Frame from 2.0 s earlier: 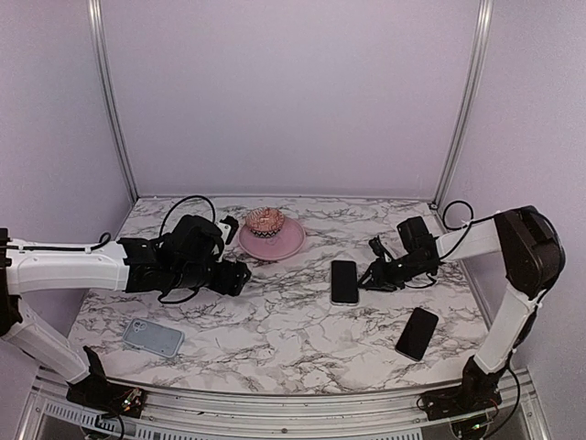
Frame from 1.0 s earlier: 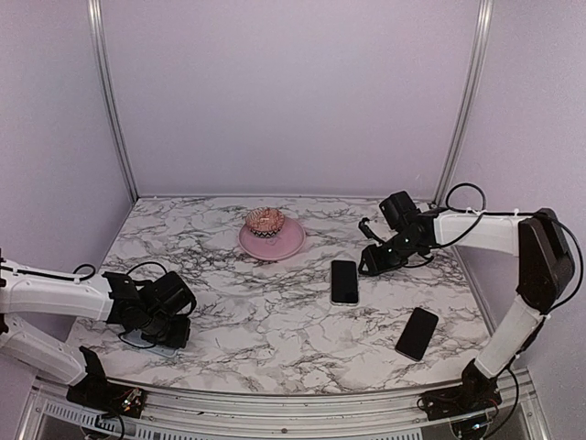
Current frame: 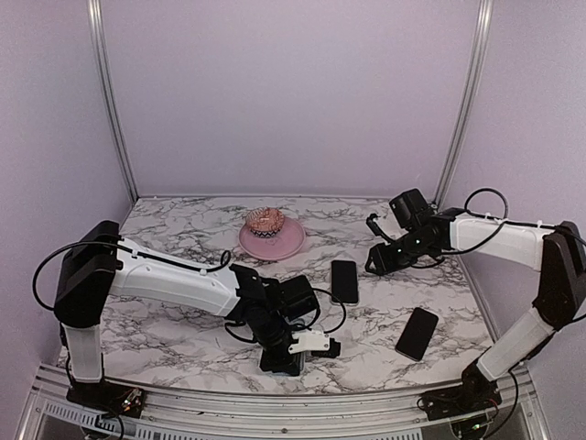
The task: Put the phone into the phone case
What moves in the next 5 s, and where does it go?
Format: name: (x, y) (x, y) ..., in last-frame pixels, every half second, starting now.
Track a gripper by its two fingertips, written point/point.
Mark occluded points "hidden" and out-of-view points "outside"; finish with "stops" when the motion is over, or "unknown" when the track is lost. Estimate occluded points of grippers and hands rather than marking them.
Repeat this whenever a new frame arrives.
light blue phone case: (285, 350) (282, 351) (286, 350) (294, 350) stops
black phone: (417, 334) (417, 334) (417, 334) (417, 334) (400, 330) (375, 329) (365, 330) (364, 330) (336, 335) (306, 304) (296, 300)
robot's left gripper: (296, 374)/(296, 374) (295, 348)/(295, 372) (248, 329)/(255, 340) (272, 358)/(276, 366) (272, 358)/(277, 367) (271, 357)/(276, 366) (258, 333)/(267, 347) (254, 319)/(265, 330) (277, 295)/(296, 297) (281, 276)/(294, 274) (292, 277)/(293, 277)
robot's right gripper: (366, 269)/(379, 265) (377, 284)/(410, 282) (395, 308)/(429, 316) (399, 329)/(436, 334) (394, 329)/(426, 336) (349, 337)/(382, 331) (348, 339)/(383, 333) (351, 336)/(376, 333) (325, 345)/(351, 335) (285, 306)/(312, 296) (286, 302)/(307, 289)

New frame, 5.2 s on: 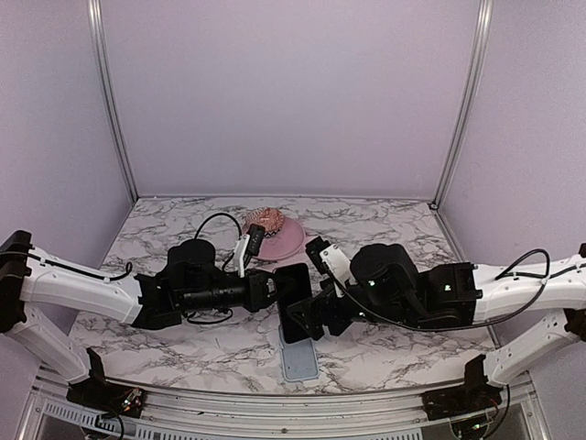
black phone: (296, 302) (299, 329) (303, 333) (310, 333) (319, 325) (331, 317) (331, 321) (324, 328) (302, 343) (296, 346) (297, 347)
robot's left gripper: (293, 282)/(294, 283) (302, 309)/(302, 311) (309, 317)/(309, 319) (312, 317)/(313, 319) (290, 295)/(303, 305) (259, 336)/(270, 340) (277, 334)/(287, 338) (271, 312)/(282, 317) (250, 323)/(262, 326) (257, 327)/(268, 331) (260, 325)/(271, 329)
robot's right gripper: (288, 310)/(320, 287) (318, 301)/(321, 274) (315, 312)/(313, 304) (317, 320)/(316, 315) (326, 304)/(327, 302) (332, 306)/(334, 304) (332, 307)/(334, 306) (325, 304)/(326, 302) (301, 330)/(301, 327) (300, 332)/(300, 330) (302, 338)/(302, 327)

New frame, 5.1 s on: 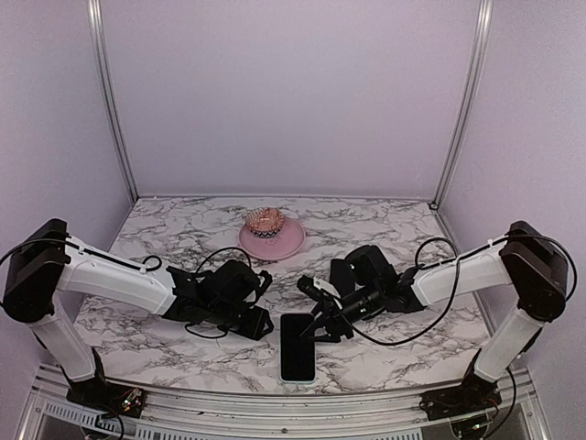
light blue phone case: (298, 353) (299, 353) (300, 353) (300, 353) (303, 353) (317, 352) (320, 352) (320, 352) (318, 352) (318, 350) (311, 328)
black phone: (298, 347) (300, 348) (301, 352) (301, 352) (303, 352) (317, 351) (320, 351) (320, 351) (318, 351) (318, 349) (311, 327)
robot's left gripper: (260, 325)/(272, 329) (264, 323)/(280, 329) (267, 325)/(283, 332) (268, 341)/(280, 348) (274, 360)/(283, 368) (294, 362)/(301, 368) (288, 345)/(296, 353) (240, 302)/(264, 315) (230, 302)/(257, 315) (230, 302)/(257, 315) (260, 294)/(283, 298)
robot's right gripper: (302, 338)/(303, 327) (306, 339)/(310, 325) (311, 333)/(319, 317) (316, 337)/(327, 329) (313, 367)/(318, 364) (326, 330)/(332, 328) (339, 329)/(351, 324) (304, 359)/(339, 345) (301, 370)/(337, 353) (307, 367)/(333, 353) (303, 343)/(326, 325)

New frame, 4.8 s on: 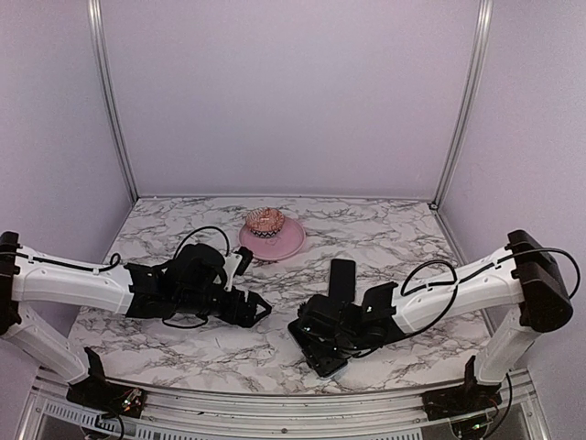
light blue phone case: (318, 347) (304, 308) (304, 311) (302, 327) (302, 337) (303, 335) (300, 340) (306, 343) (307, 333) (307, 326) (307, 323)
black phone: (318, 346) (305, 307) (305, 310) (303, 327) (302, 338) (303, 336) (300, 341) (306, 344) (307, 334) (307, 327) (307, 324)
robot's left gripper: (243, 300)/(270, 309) (273, 280)/(292, 281) (292, 285)/(295, 285) (295, 319)/(298, 323) (303, 320)/(307, 328) (305, 322)/(309, 329) (305, 330)/(306, 333) (312, 332)/(312, 336) (297, 309)/(299, 326) (302, 317)/(302, 321) (301, 314)/(302, 318)
robot's right gripper: (309, 363)/(333, 346) (297, 327)/(320, 306) (296, 323)/(318, 301) (310, 326)/(334, 298) (303, 304)/(327, 289) (304, 304)/(326, 292) (319, 314)/(334, 281) (313, 330)/(313, 321) (315, 324)/(315, 320) (318, 313)/(317, 308) (317, 329)/(316, 306)

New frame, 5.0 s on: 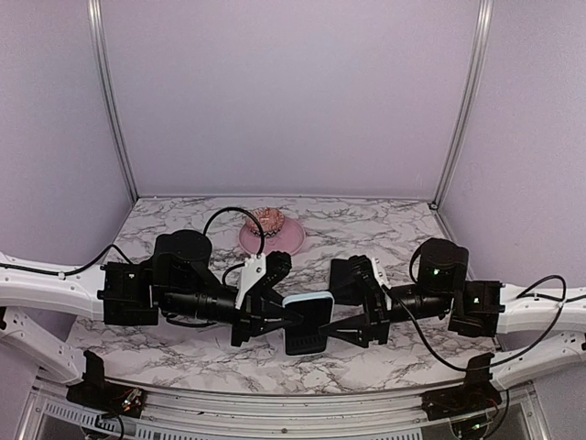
light blue phone case: (307, 323) (309, 314) (311, 295) (305, 278) (296, 291) (295, 301) stops
black phone: (307, 324) (309, 315) (311, 296) (305, 278) (296, 290) (295, 300) stops
phone with clear rim: (342, 281) (342, 281) (342, 281) (342, 281) (342, 281) (342, 281) hidden hidden (342, 281) (352, 295) (349, 304)
robot's left gripper: (301, 314)/(302, 318) (298, 301)/(301, 320) (299, 312)/(300, 316) (243, 262)/(267, 282) (215, 263)/(247, 272) (214, 267)/(247, 276) (214, 268)/(246, 277) (214, 269)/(246, 277) (214, 271)/(247, 280) stops
robot's right gripper: (320, 330)/(318, 299) (313, 322)/(313, 318) (317, 306)/(316, 301) (315, 262)/(316, 260) (296, 297)/(298, 297) (299, 294)/(307, 296) (308, 309)/(316, 307) (312, 296)/(344, 286) (327, 280)/(359, 274) (335, 287)/(359, 282) (331, 306)/(358, 306)

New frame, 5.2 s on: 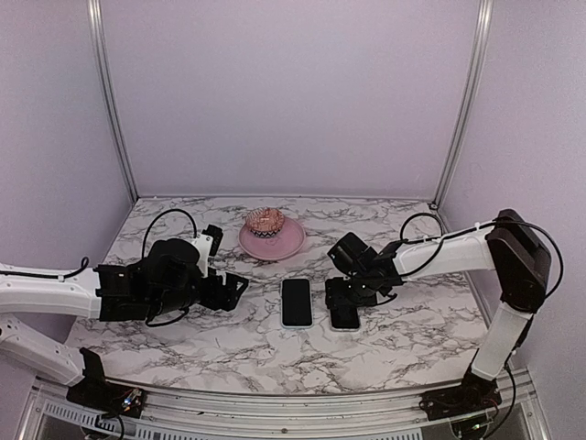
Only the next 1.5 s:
robot's left gripper: (215, 273)/(246, 282) (212, 272)/(244, 282) (211, 272)/(243, 281) (146, 242)/(180, 236)
robot's right gripper: (328, 300)/(355, 300) (327, 298)/(353, 298) (322, 294)/(356, 293) (391, 203)/(418, 210)

